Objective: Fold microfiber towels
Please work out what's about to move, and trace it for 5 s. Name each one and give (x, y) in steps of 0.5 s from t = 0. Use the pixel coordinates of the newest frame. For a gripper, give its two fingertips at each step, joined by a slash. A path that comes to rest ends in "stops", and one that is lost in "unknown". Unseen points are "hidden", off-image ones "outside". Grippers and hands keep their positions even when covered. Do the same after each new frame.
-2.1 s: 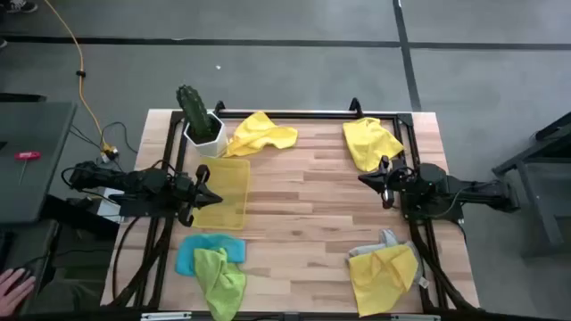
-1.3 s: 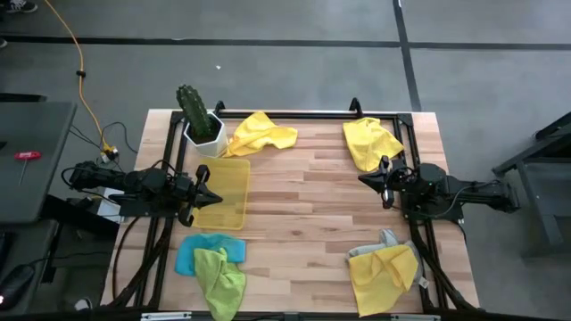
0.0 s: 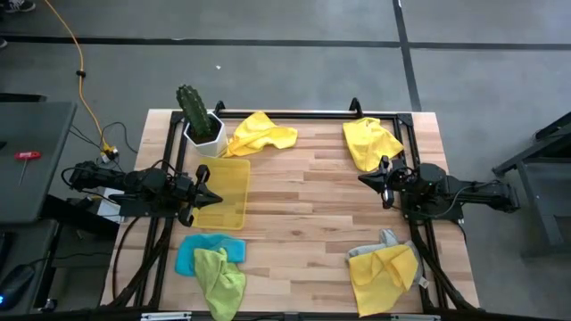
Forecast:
robot's left gripper: (223, 201)/(223, 202) (223, 201)/(223, 202) (223, 201)/(223, 202) (223, 201)/(223, 202) (223, 201)/(223, 201) (223, 201)/(223, 201) (223, 201)/(223, 201) (223, 199)/(223, 200) (231, 174)/(231, 174) (255, 169)/(255, 169) (255, 169)/(255, 169)
robot's right gripper: (358, 178)/(358, 178) (358, 178)/(358, 178) (358, 178)/(358, 178) (358, 178)/(358, 178) (358, 178)/(358, 178) (358, 178)/(358, 178) (358, 178)/(358, 178) (359, 173)/(359, 173) (365, 141)/(366, 140) (364, 140)/(375, 138) (360, 141)/(370, 140)

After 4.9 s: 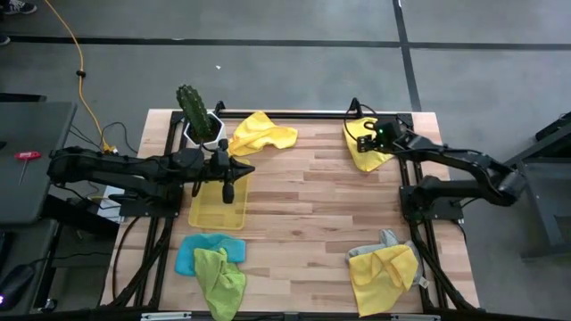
yellow microfiber towel: (370, 143) (370, 143) (366, 143) (366, 143) (359, 147) (339, 164) (337, 169) (334, 172) (331, 176) stops
robot's left gripper: (255, 169)/(255, 169) (255, 169)/(255, 169) (255, 169)/(255, 169) (255, 169)/(255, 169) (256, 169)/(256, 169) (276, 178)/(276, 182) (305, 184)/(305, 196) (306, 191)/(305, 204) (304, 196)/(302, 209) (305, 199)/(304, 204) (299, 199)/(299, 199)
robot's right gripper: (363, 141)/(374, 140) (357, 140)/(368, 140) (352, 137)/(360, 136) (355, 134)/(355, 134) (336, 148)/(336, 148) (323, 187)/(323, 187) (322, 198)/(322, 198) (315, 207)/(315, 207) (311, 208)/(311, 208) (312, 208)/(312, 208) (317, 196)/(318, 192)

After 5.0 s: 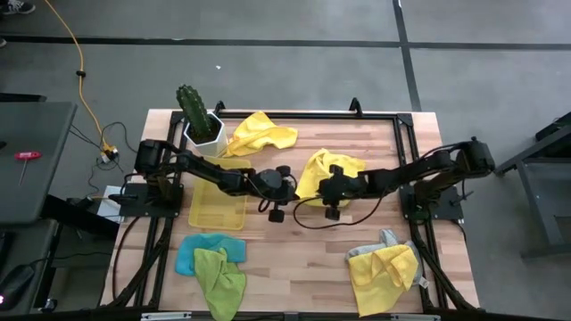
yellow microfiber towel: (329, 177) (326, 179) (325, 179) (325, 179) (325, 179) (329, 160) (334, 137) (339, 113) (343, 114) (343, 132) (335, 152)
robot's left gripper: (299, 199)/(299, 199) (292, 200)/(292, 200) (292, 200)/(292, 200) (292, 201)/(292, 201) (292, 201)/(292, 201) (292, 183)/(292, 183) (291, 124)/(291, 124) (295, 78)/(295, 78) (294, 83)/(294, 83) (296, 116)/(296, 116) (295, 169)/(295, 169)
robot's right gripper: (317, 196)/(318, 192) (351, 173)/(357, 166) (358, 164)/(365, 161) (359, 170)/(365, 167) (361, 172)/(363, 171) (360, 167)/(360, 167) (376, 128)/(376, 128) (392, 103)/(392, 103) (406, 106)/(406, 106) (399, 130)/(399, 130) (390, 151)/(390, 151)

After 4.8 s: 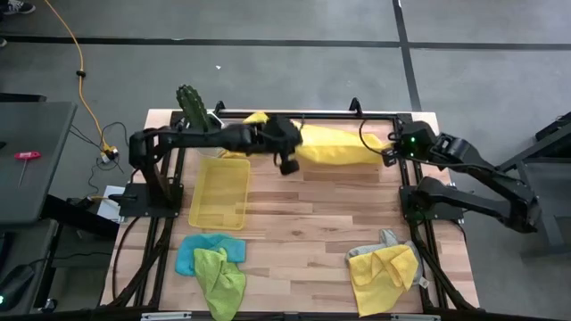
yellow microfiber towel: (337, 146) (332, 160) (323, 177) (323, 174) (323, 171) (323, 169) stops
robot's left gripper: (297, 147)/(297, 147) (291, 190)/(291, 190) (285, 208)/(285, 208) (281, 199)/(281, 199) (276, 171)/(276, 171) (272, 156)/(272, 156) (277, 153)/(277, 153) (280, 148)/(280, 148) (281, 146)/(281, 146) (279, 142)/(280, 144) (277, 137)/(282, 144)
robot's right gripper: (392, 146)/(392, 146) (388, 163)/(388, 163) (379, 189)/(379, 189) (371, 201)/(371, 201) (369, 172)/(369, 172) (376, 159)/(376, 159) (374, 155)/(374, 155) (375, 152)/(375, 152) (375, 151)/(375, 151) (369, 147)/(379, 143) (367, 146)/(377, 142)

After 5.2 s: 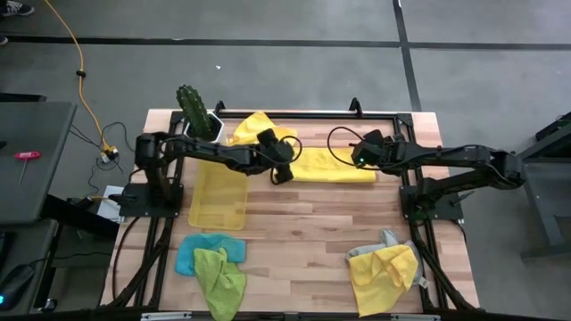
yellow microfiber towel: (325, 166) (325, 166) (325, 166) (325, 166) (325, 166) (324, 166) (322, 168) (321, 169) (319, 173) stops
robot's left gripper: (285, 148)/(289, 158) (290, 173)/(289, 182) (277, 169)/(277, 178) (276, 173)/(275, 181) (275, 174)/(274, 181) (269, 175)/(269, 176) (269, 175)/(269, 175) (269, 175)/(269, 175) (268, 186)/(268, 186) (270, 184)/(270, 184) (272, 170)/(272, 170)
robot's right gripper: (368, 145)/(378, 141) (364, 154)/(373, 148) (363, 154)/(371, 148) (362, 154)/(371, 148) (360, 173)/(365, 165) (358, 181)/(363, 173) (360, 192)/(364, 184) (364, 193)/(367, 188) (368, 193)/(368, 193) (370, 196)/(371, 196) (367, 181)/(367, 181)

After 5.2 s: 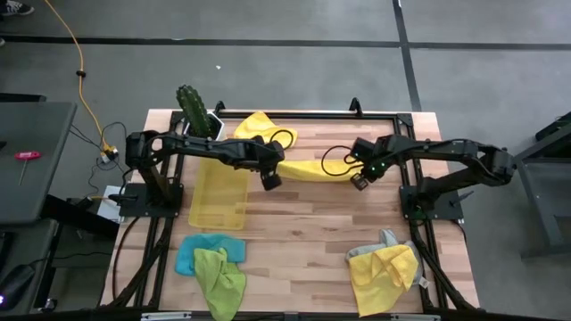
yellow microfiber towel: (321, 169) (323, 168) (324, 160) (321, 179) (325, 190) (326, 185) (326, 181) stops
robot's left gripper: (273, 165)/(273, 165) (273, 166)/(273, 166) (270, 156)/(270, 156) (268, 184)/(268, 184) (272, 191)/(272, 191) (272, 173)/(272, 173) (277, 172)/(278, 173) (278, 166)/(279, 168) (279, 158)/(283, 165) (289, 172)/(290, 180) (288, 169)/(289, 176)
robot's right gripper: (367, 178)/(367, 178) (366, 181)/(366, 181) (366, 165)/(366, 165) (372, 194)/(372, 194) (376, 207)/(376, 207) (374, 187)/(374, 187) (377, 182)/(377, 182) (376, 181)/(378, 180) (374, 174)/(383, 169) (356, 175)/(364, 169) (350, 184)/(357, 179)

